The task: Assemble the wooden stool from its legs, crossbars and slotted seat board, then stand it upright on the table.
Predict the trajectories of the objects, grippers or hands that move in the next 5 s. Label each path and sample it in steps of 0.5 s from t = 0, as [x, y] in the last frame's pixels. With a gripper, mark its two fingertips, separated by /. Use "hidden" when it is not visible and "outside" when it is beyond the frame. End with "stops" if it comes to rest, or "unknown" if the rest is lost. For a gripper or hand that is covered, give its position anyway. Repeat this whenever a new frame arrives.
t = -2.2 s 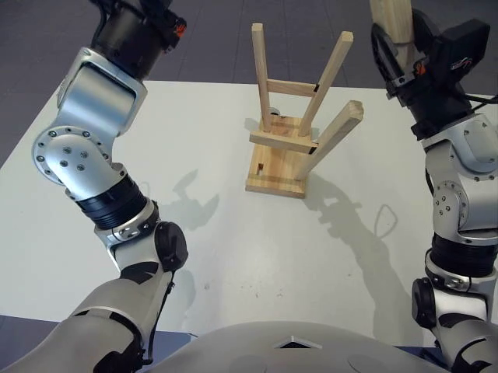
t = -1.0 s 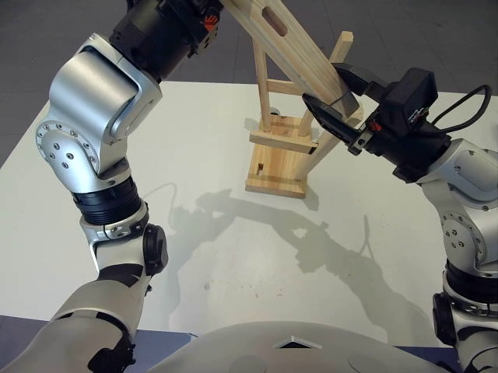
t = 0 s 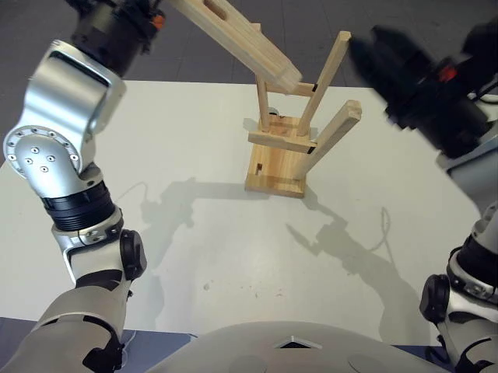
slotted wooden leg: [226, 23] [175, 78] [189, 109] [195, 106] [200, 107] [205, 107] [210, 113] [216, 119] [217, 119] stops
left gripper: outside [179, 76]/[158, 82] [185, 71]/[164, 76] [193, 67]/[172, 72] [198, 68]/[178, 73] [204, 69]/[184, 75] [211, 77]/[191, 82] [218, 85]/[198, 89] [221, 87]/[201, 89] [225, 88]/[204, 90] [228, 90]/[206, 91]
right gripper: [349, 38]/[374, 27] [352, 78]/[396, 64] [343, 94]/[385, 77] [339, 92]/[375, 78] [315, 118]/[341, 101] [291, 145]/[306, 125] [290, 145]/[305, 125] [289, 145]/[303, 125] [290, 146]/[305, 127] [291, 148]/[306, 128] [293, 150]/[307, 130]

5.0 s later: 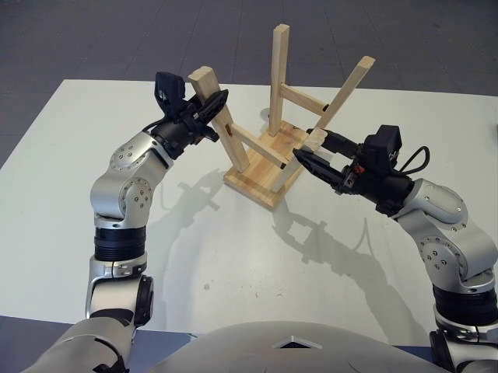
slotted wooden leg: [220, 120] [223, 121] [225, 123] [224, 123] [223, 123] [219, 121] [208, 117] [222, 122] [250, 132] [249, 140] [250, 142]
wooden stool assembly: [281, 136] [280, 135] [279, 134] [278, 134] [277, 134] [273, 131] [261, 124] [276, 134] [302, 150] [304, 153] [305, 154]
left gripper: [228, 90]/[206, 91] [230, 92]/[209, 93] [233, 94]/[212, 95] [231, 94]/[211, 96] [229, 94]/[209, 96] [225, 90]/[204, 93] [211, 86]/[190, 90] [230, 92]/[209, 94] [263, 106]/[240, 104] [263, 115]/[240, 115] [263, 118]/[238, 117]
right gripper: [293, 150]/[307, 130] [291, 149]/[305, 129] [289, 148]/[303, 127] [290, 148]/[304, 127] [290, 147]/[304, 127] [288, 149]/[303, 129] [294, 146]/[312, 129] [316, 100]/[343, 88] [298, 124]/[323, 97] [319, 85]/[353, 67] [337, 68]/[375, 57]

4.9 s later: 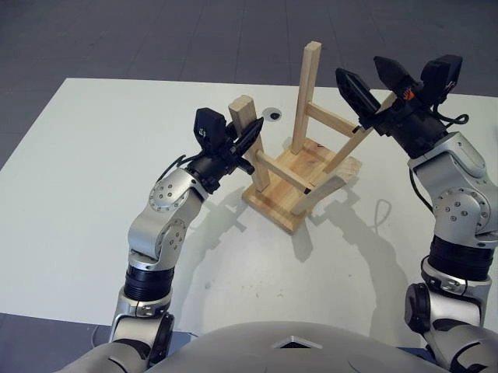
slotted wooden leg: [251, 143] [244, 139] [244, 139] [249, 146] [254, 153] [251, 149] [263, 160] [259, 155] [255, 151] [251, 147] [250, 146]
left gripper: [264, 117]/[241, 117] [258, 120]/[226, 116] [230, 0]/[175, 0] [256, 37]/[208, 35] [282, 74]/[241, 71] outside [290, 85]/[250, 89] [292, 61]/[252, 71] [294, 37]/[255, 53] [282, 20]/[245, 37] [250, 12]/[216, 23]
right gripper: [337, 68]/[374, 57] [338, 68]/[377, 56] [336, 70]/[376, 58] [330, 80]/[368, 68] [323, 90]/[361, 79] [323, 88]/[362, 77] [320, 96]/[358, 85] [312, 113]/[347, 90] [304, 130]/[336, 95] [302, 146]/[329, 107] [309, 161]/[330, 127]

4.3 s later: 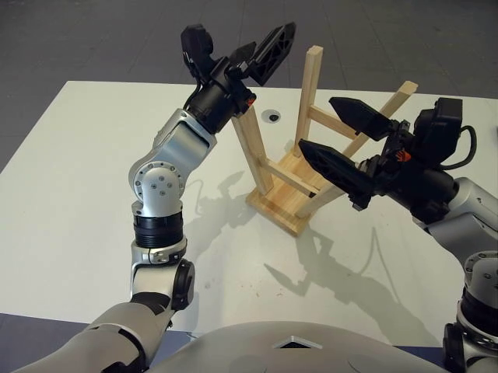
slotted wooden leg: [252, 148] [251, 146] [249, 145] [247, 144] [242, 144] [241, 144] [242, 145] [240, 137] [242, 133] stops
wooden stool assembly: [303, 157] [302, 154] [300, 151] [298, 148] [287, 143] [284, 141] [284, 141] [283, 137] [286, 132] stops
left gripper: [295, 23]/[256, 42] [263, 15]/[227, 28] [231, 8]/[198, 15] [198, 0]/[170, 2] [203, 14]/[169, 37] [196, 40]/[160, 64] [202, 104]/[157, 115] [224, 130]/[173, 134] [246, 143]/[197, 142] [183, 72]/[147, 81] [220, 78]/[202, 81]
right gripper: [299, 141]/[329, 99] [306, 155]/[329, 119] [313, 169]/[330, 139] [321, 183]/[330, 159] [320, 175]/[328, 145] [372, 110]/[402, 111] [380, 124]/[428, 134] [334, 160]/[383, 148] [343, 139]/[396, 119] [356, 132]/[398, 123] [341, 141]/[361, 137]

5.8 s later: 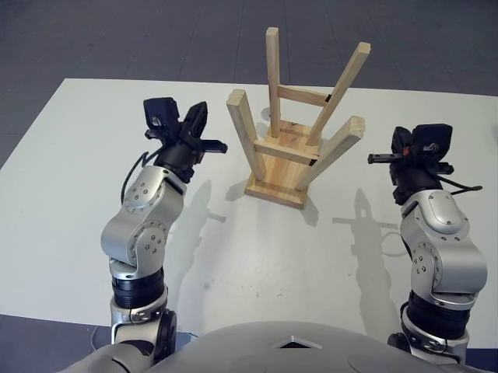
slotted wooden leg: [247, 134] [253, 139] [259, 141] [249, 138] [250, 140] [256, 143] [252, 134] [231, 113] [219, 100] stops
wooden stool assembly: [291, 133] [293, 135] [296, 136] [289, 135] [290, 136] [293, 137] [290, 137] [274, 138] [264, 139] stops
left gripper: [205, 102]/[198, 105] [238, 94]/[230, 97] [247, 115]/[240, 116] [239, 32]/[229, 35] [261, 32]/[252, 35] [262, 77]/[254, 79] outside outside [184, 124]/[157, 118] [235, 171]/[216, 153] [235, 179]/[223, 163]
right gripper: [398, 127]/[405, 128] [363, 129]/[370, 127] [368, 128]/[376, 127] [364, 36]/[373, 37] [346, 44]/[355, 44] [376, 46]/[386, 46] [410, 44]/[425, 37] [342, 153]/[362, 129] [303, 200]/[324, 173] [300, 177]/[317, 158] [293, 183]/[307, 166]

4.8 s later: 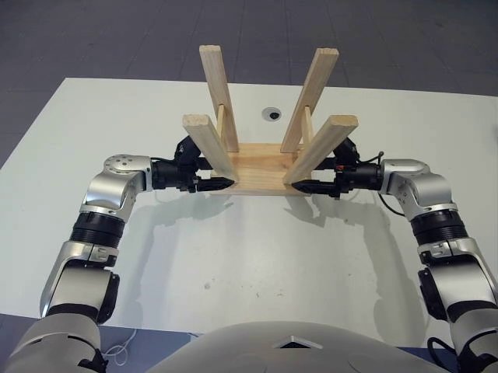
slotted wooden leg: [219, 100] [225, 100] [231, 131] [236, 162] [243, 168] [250, 168] [249, 170] [248, 172] [245, 172] [234, 160] [222, 148]
wooden stool assembly: [265, 139] [269, 141] [275, 161] [276, 168] [278, 171] [287, 171] [287, 173] [288, 174] [287, 170] [281, 145] [276, 119]
left gripper: [235, 183]/[222, 164] [235, 174]/[225, 162] [234, 169]/[226, 158] [220, 161]/[209, 151] [186, 159]/[169, 136] [222, 229]/[218, 187] [225, 222]/[220, 188] [228, 215]/[223, 189] [229, 199]/[223, 183] [219, 151]/[211, 147] [210, 102]/[200, 111]
right gripper: [291, 184]/[306, 165] [296, 182]/[309, 168] [313, 177]/[322, 169] [324, 179]/[337, 173] [351, 212]/[370, 188] [328, 261]/[337, 217] [326, 251]/[335, 216] [323, 241]/[333, 215] [323, 225]/[333, 209] [331, 186]/[340, 181] [339, 147]/[346, 153]

